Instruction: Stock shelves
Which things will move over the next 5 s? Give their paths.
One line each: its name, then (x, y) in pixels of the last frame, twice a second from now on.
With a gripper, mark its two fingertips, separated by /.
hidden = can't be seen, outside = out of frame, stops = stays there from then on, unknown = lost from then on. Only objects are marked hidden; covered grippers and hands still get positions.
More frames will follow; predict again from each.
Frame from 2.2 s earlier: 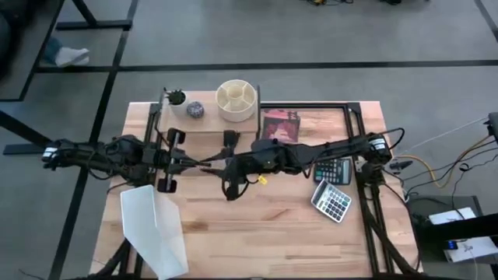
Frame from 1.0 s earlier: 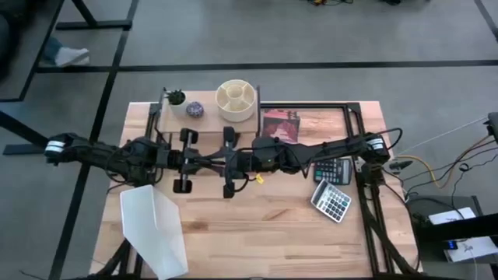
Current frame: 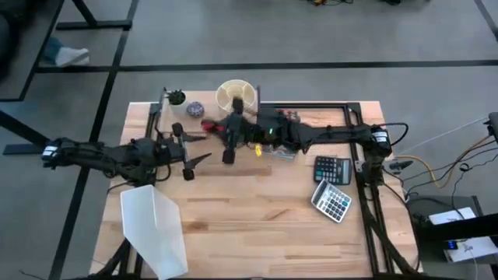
red-handled scissors: (212, 128) (233, 78) (239, 78) (236, 81) (235, 86) (238, 91) (239, 91) (241, 92) stops
left gripper: (208, 138)/(212, 153) (215, 150)/(217, 163) (217, 153)/(219, 164) (218, 153)/(220, 163) (219, 153)/(220, 162) (219, 153)/(220, 162) (218, 153)/(220, 161) (216, 152)/(217, 159) (201, 153)/(202, 161) (168, 158)/(168, 167) (139, 174)/(131, 183)
right gripper: (209, 127)/(209, 130) (230, 75)/(231, 79) (237, 73)/(238, 76) (234, 76)/(235, 80) (233, 75)/(232, 80) (237, 70)/(230, 78) (242, 80)/(236, 90) (248, 118)/(245, 129) (256, 159)/(254, 169) (266, 189)/(266, 199) (272, 201)/(269, 212)

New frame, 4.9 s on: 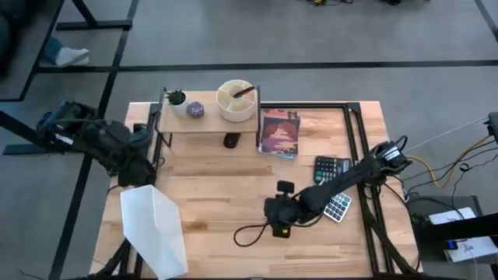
white file holder: (154, 231) (154, 231) (155, 230) (156, 229) (157, 228) (158, 228) (158, 228) (162, 229) (195, 221) (219, 203) (245, 197)
left gripper: (138, 171)/(129, 180) (146, 184)/(138, 195) (145, 186)/(139, 194) (144, 187)/(140, 193) (142, 189)/(141, 192) (145, 188)/(143, 191) (148, 187)/(146, 190) (155, 189)/(153, 191) (188, 185)/(186, 188) (218, 169)/(216, 172) (249, 161)/(247, 164)
right gripper: (272, 201)/(270, 212) (272, 199)/(267, 210) (268, 198)/(263, 209) (264, 198)/(259, 208) (261, 197)/(255, 208) (261, 197)/(255, 208) (261, 197)/(255, 208) (262, 197)/(257, 208) (269, 197)/(266, 208) (276, 202)/(273, 213) (285, 203)/(282, 214)

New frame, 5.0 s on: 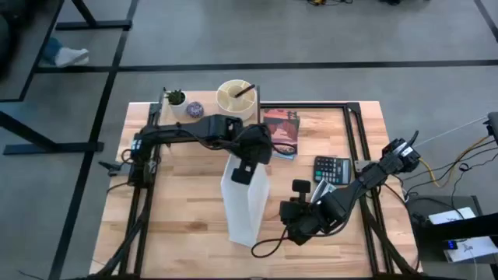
white file holder: (245, 197) (255, 196) (257, 196) (259, 196) (261, 196) (261, 196) (261, 196) (260, 195) (267, 184) (283, 174) (297, 166)
left gripper: (249, 161)/(247, 164) (261, 161)/(259, 164) (248, 176)/(243, 184) (235, 190)/(227, 205) (225, 202)/(216, 221) (229, 203)/(224, 219) (233, 204)/(233, 218) (243, 201)/(242, 217) (252, 185)/(253, 200) (267, 175)/(269, 188) (280, 168)/(282, 179)
right gripper: (285, 203)/(282, 214) (289, 207)/(286, 218) (289, 207)/(286, 218) (289, 207)/(286, 218) (289, 206)/(286, 217) (288, 204)/(284, 215) (286, 201)/(282, 212) (284, 199)/(281, 211) (288, 200)/(284, 212) (295, 194)/(290, 203) (301, 186)/(296, 194)

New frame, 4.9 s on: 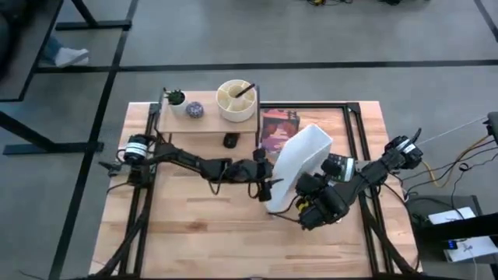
white file holder: (297, 166) (298, 164) (295, 162) (298, 169) (297, 169) (298, 169) (305, 165) (315, 156) (316, 140) (317, 124) (317, 124)
left gripper: (281, 168)/(283, 180) (277, 166)/(278, 177) (277, 166)/(279, 176) (279, 173)/(279, 183) (262, 194)/(260, 201) (260, 202)/(258, 209) (275, 196)/(273, 202) (282, 191)/(281, 197) (262, 190)/(261, 197) (241, 190)/(241, 197) (241, 192)/(241, 198)
right gripper: (301, 187)/(296, 194) (300, 182)/(295, 190) (302, 174)/(296, 181) (308, 186)/(303, 194) (308, 195)/(302, 203) (303, 208)/(297, 215) (300, 209)/(294, 213) (298, 199)/(292, 202) (292, 186)/(287, 190) (286, 173)/(281, 178) (270, 158)/(266, 163)

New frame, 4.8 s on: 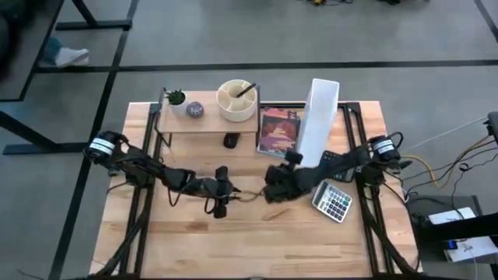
red and purple book: (279, 132) (279, 132) (276, 146) (274, 173) (273, 178) (273, 178) (273, 178) (271, 177) (277, 169) (302, 151) (326, 134)
left gripper: (241, 191)/(241, 198) (240, 192)/(240, 198) (240, 192)/(240, 199) (247, 182)/(247, 189) (254, 180)/(254, 187) (256, 180)/(256, 186) (256, 179)/(256, 183) (250, 178)/(250, 181) (239, 175)/(239, 181) (234, 175)/(234, 184) (234, 175)/(234, 184)
right gripper: (273, 166)/(268, 172) (265, 145)/(262, 149) (264, 162)/(261, 166) (274, 192)/(270, 196) (286, 194)/(281, 200) (287, 193)/(284, 198) (278, 195)/(275, 200) (270, 191)/(268, 195) (282, 179)/(279, 181) (310, 159)/(308, 161) (331, 139)/(328, 141)

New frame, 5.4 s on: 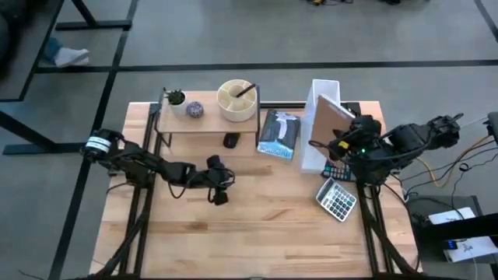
red and purple book: (333, 129) (331, 116) (320, 123) (317, 130) (317, 130) (315, 130) (313, 132) stops
right gripper: (337, 131)/(335, 133) (334, 120)/(331, 121) (320, 128)/(318, 129) (318, 134)/(314, 135) (320, 134)/(312, 135) (321, 134)/(310, 135) (320, 138)/(308, 139) (310, 144)/(300, 147) (299, 150)/(290, 156) (284, 147)/(276, 152) (268, 143)/(263, 149)

